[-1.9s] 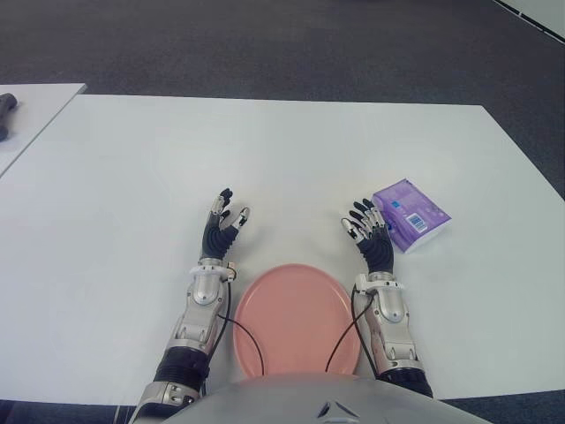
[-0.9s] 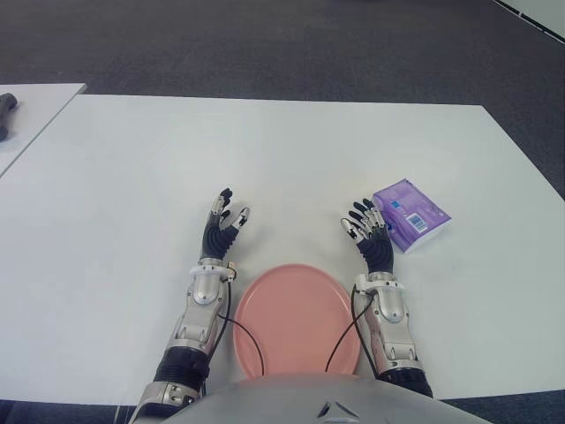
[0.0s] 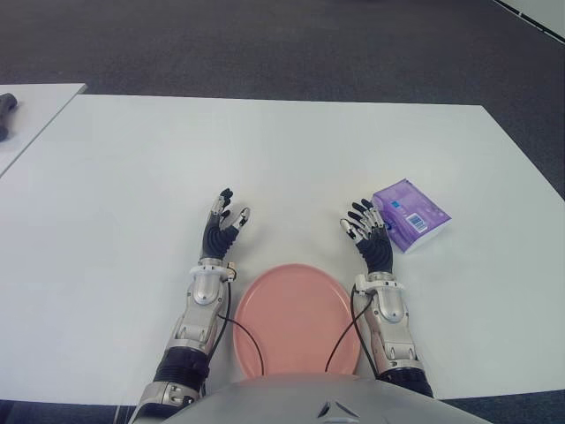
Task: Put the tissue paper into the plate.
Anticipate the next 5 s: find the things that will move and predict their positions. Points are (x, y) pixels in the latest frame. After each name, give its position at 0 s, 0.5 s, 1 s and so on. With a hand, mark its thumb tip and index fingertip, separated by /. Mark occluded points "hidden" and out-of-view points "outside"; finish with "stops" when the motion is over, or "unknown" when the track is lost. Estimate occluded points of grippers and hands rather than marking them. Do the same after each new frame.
left robot hand: (248, 208)/(222, 194) (249, 206)/(224, 193) (254, 202)/(230, 189) (258, 201)/(235, 187) stops
right robot hand: (342, 220)/(348, 212) (361, 164)/(371, 148) (374, 136)/(401, 91) (377, 132)/(414, 73) (378, 132)/(412, 77) (378, 135)/(406, 91) (376, 156)/(396, 131) (374, 183)/(394, 160) (372, 202)/(391, 180) (370, 207)/(389, 183) (369, 209)/(390, 181)

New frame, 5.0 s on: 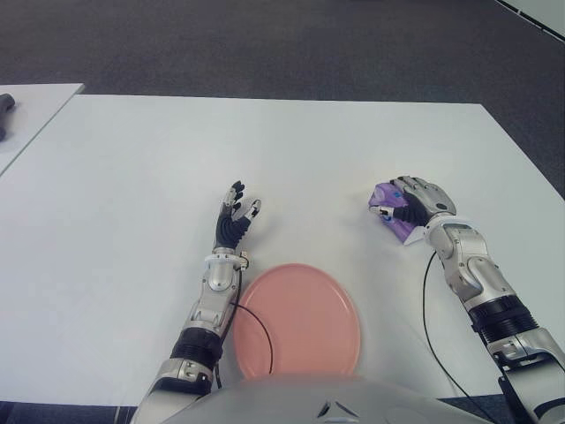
purple tissue pack: (407, 210) (406, 212) (403, 218) (402, 221) (394, 221) (386, 221) (379, 221) (376, 222) (373, 224) (371, 224) (368, 223)
right robot hand: (369, 209)/(390, 181) (368, 213)/(388, 184) (364, 225)/(383, 191) (364, 238)/(378, 195) (355, 234)/(370, 198) (346, 229)/(363, 202) (339, 228)/(357, 206) (335, 228)/(357, 210) (332, 229)/(356, 215) (329, 230)/(357, 218) (330, 224)/(361, 213)

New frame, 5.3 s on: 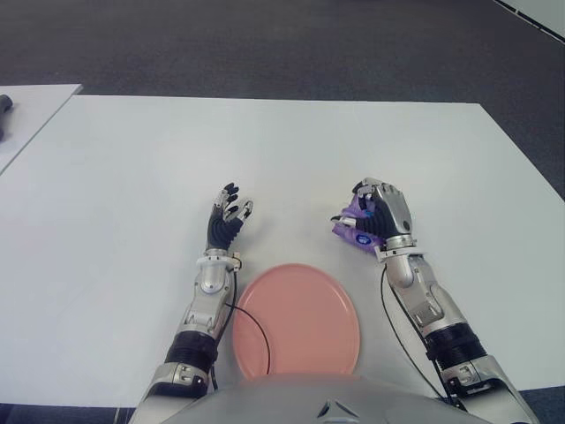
purple tissue pack: (365, 223) (354, 221) (348, 222) stops
right robot hand: (331, 219)/(364, 209) (335, 198)/(373, 190) (335, 171)/(383, 159) (329, 179)/(375, 163) (323, 186)/(366, 166) (328, 196)/(356, 168) (334, 208)/(346, 169) (342, 216)/(352, 177) (347, 221)/(359, 181) (346, 226)/(358, 185) (339, 230)/(349, 187)

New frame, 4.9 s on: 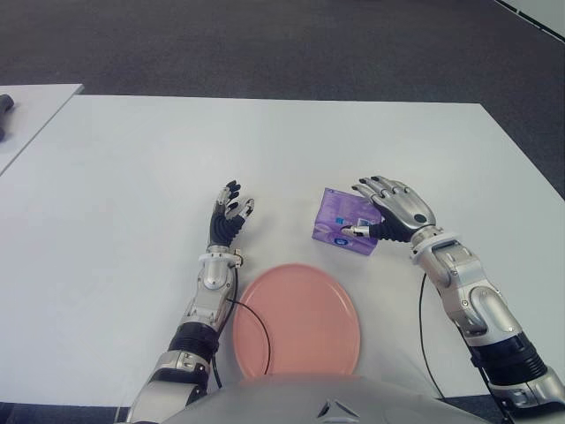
right robot hand: (341, 230)/(351, 187) (330, 232)/(339, 185) (325, 230)/(331, 179) (322, 229)/(327, 180) (321, 231)/(326, 184) (324, 238)/(328, 193) (324, 234)/(331, 190) stops

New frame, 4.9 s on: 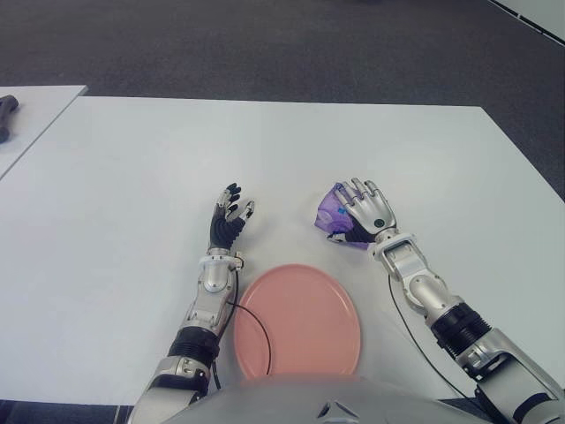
purple tissue pack: (350, 216) (351, 213) (351, 211) (350, 211) (350, 211) (348, 215) (348, 217) (348, 218) (348, 208) (349, 199) (347, 188)
right robot hand: (327, 238)/(335, 191) (323, 234)/(338, 186) (322, 232)/(338, 185) (321, 230)/(337, 184) (321, 227)/(337, 186) (322, 232)/(335, 191) (322, 235)/(334, 193) (322, 235)/(334, 193) (322, 224)/(338, 182) (322, 213)/(341, 170) (318, 203)/(343, 156)

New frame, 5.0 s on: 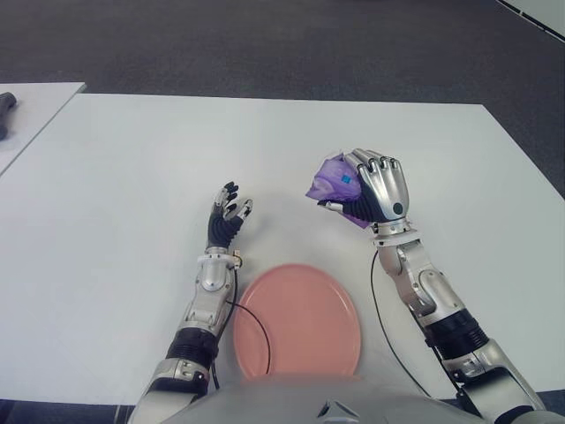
purple tissue pack: (347, 188) (343, 178) (335, 185) (319, 237) (312, 269) (308, 279) (300, 284) (291, 290) (283, 294) (278, 295) (278, 294)
right robot hand: (318, 203)/(343, 156) (313, 198)/(342, 145) (305, 210)/(330, 151) (295, 269)/(303, 204) (292, 305)/(288, 241) (291, 316)/(281, 253) (282, 323)/(272, 260) (273, 330)/(263, 266) (265, 335)/(255, 270) (260, 336)/(250, 271) (259, 335)/(251, 269)

